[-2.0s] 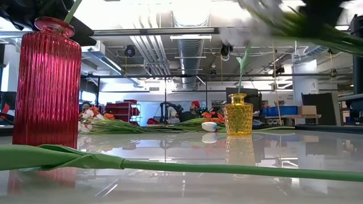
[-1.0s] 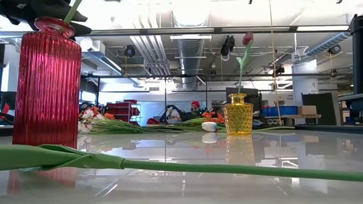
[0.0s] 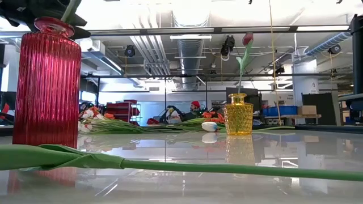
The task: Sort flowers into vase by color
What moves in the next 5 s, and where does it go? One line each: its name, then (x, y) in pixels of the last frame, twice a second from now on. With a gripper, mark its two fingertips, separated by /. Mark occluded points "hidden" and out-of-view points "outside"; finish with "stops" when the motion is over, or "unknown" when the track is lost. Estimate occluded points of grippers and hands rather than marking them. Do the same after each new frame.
red ribbed glass vase: (48, 89) (48, 89) (48, 89) (48, 89) (60, 90) stops
bunch of white flowers: (70, 6) (68, 6) (69, 6) (73, 6) (79, 7) (81, 7) (84, 8) (81, 10) (79, 11) stops
robot's left gripper: (90, 32)/(86, 23) (90, 32)/(87, 23) (91, 32)/(87, 23) (94, 35)/(92, 27) (95, 36)/(92, 27) (95, 36)/(92, 27) (95, 36)/(92, 27) (95, 36)/(92, 27) (91, 23)/(89, 14) (91, 19)/(90, 12) (96, 24)/(96, 20)
robot's right gripper: outside outside outside outside outside outside outside outside outside outside/(189, 11) outside/(202, 8)

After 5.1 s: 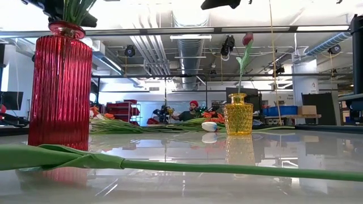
bunch of orange-red flowers: (196, 122) (196, 122) (196, 122) (196, 122) (196, 122) (196, 122) (196, 122) (196, 122) (196, 122) (196, 122) (189, 93)
robot's left gripper: (98, 25)/(98, 22) (114, 32)/(114, 31) (107, 63)/(107, 62) (112, 88)/(112, 88) (124, 92)/(123, 92) (148, 93)/(148, 93) (157, 99)/(158, 100) (161, 111)/(162, 112) (164, 122)/(165, 123) (164, 128)/(165, 129) (165, 125)/(165, 125)
robot's right gripper: outside/(203, 9) outside/(214, 10) outside/(217, 11) outside/(217, 11) outside/(224, 19) outside/(222, 12) outside outside outside outside outside/(209, 1)

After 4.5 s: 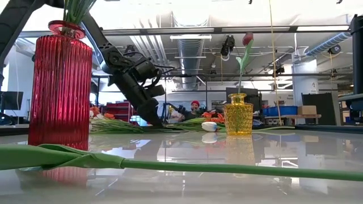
bunch of orange-red flowers: (196, 122) (188, 91) (181, 60) (173, 28) hidden hidden hidden (138, 2) hidden (206, 9) (221, 13)
robot's left gripper: (164, 128)/(165, 128) (165, 124)/(165, 124) (162, 91)/(162, 91) (147, 42)/(147, 42) outside outside outside outside outside (126, 17)/(127, 10) (121, 25)/(121, 19)
robot's right gripper: outside outside/(209, 0) outside outside outside outside outside outside outside (201, 5)/(201, 5) (221, 27)/(221, 28)

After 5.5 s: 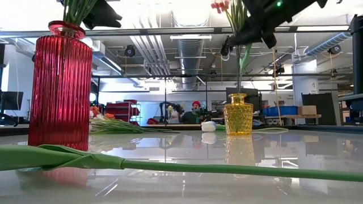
bunch of orange-red flowers: (235, 25) (236, 29) (235, 28) (235, 28) (235, 32) (236, 43) (238, 58) (239, 58) stops
robot's left gripper: (121, 25)/(122, 18) (121, 25)/(122, 19) (121, 26)/(122, 19) (121, 28)/(122, 22) (121, 28)/(122, 22) (123, 30)/(124, 23) (125, 23)/(126, 16) (113, 19)/(113, 7) (98, 27)/(98, 13) (89, 23)/(88, 8) (86, 30)/(84, 16)
robot's right gripper: (232, 44)/(232, 45) (232, 48)/(232, 48) (231, 45)/(231, 46) (230, 45)/(230, 45) (230, 46)/(233, 49) (229, 45)/(235, 52) (239, 56)/(247, 67) (264, 65)/(271, 79) (278, 49)/(284, 66) (279, 24)/(284, 45) (331, 28)/(333, 51)

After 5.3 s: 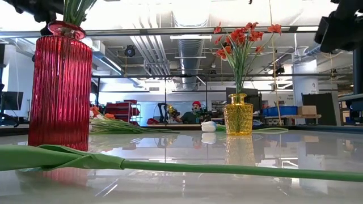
long green tulip stem with leaves: (136, 163) (136, 163) (136, 163) (136, 163) (136, 163) (134, 162) (128, 136) (301, 7) (221, 8) (218, 9) (216, 11)
robot's left gripper: (87, 35)/(86, 21) (88, 26)/(87, 11) (90, 24)/(88, 9) (90, 24)/(88, 9) (90, 24)/(88, 9) (90, 24)/(88, 9) (90, 24)/(88, 9) (90, 24)/(88, 9) (91, 24)/(91, 11) (94, 19)/(93, 6) (102, 12)/outside
robot's right gripper: (339, 11)/(325, 44) (298, 29)/(279, 64) (213, 36)/(204, 74) (133, 86)/(150, 108) (73, 127)/(103, 141) (95, 150)/(101, 150) (121, 112)/(121, 112) outside outside outside (211, 16)/(211, 16)

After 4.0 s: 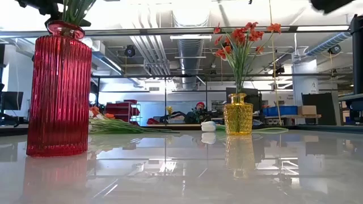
long green tulip stem with leaves: (221, 8) (218, 9) (216, 11) (213, 12) hidden hidden hidden (160, 3) (158, 4) (155, 5) hidden
robot's left gripper: (91, 24)/(91, 11) (94, 19)/(93, 6) (102, 12)/outside (115, 14)/(115, 2) outside outside outside outside outside outside outside
robot's right gripper: outside outside (211, 16)/(211, 16) (211, 15)/(212, 15) outside outside outside outside outside outside outside

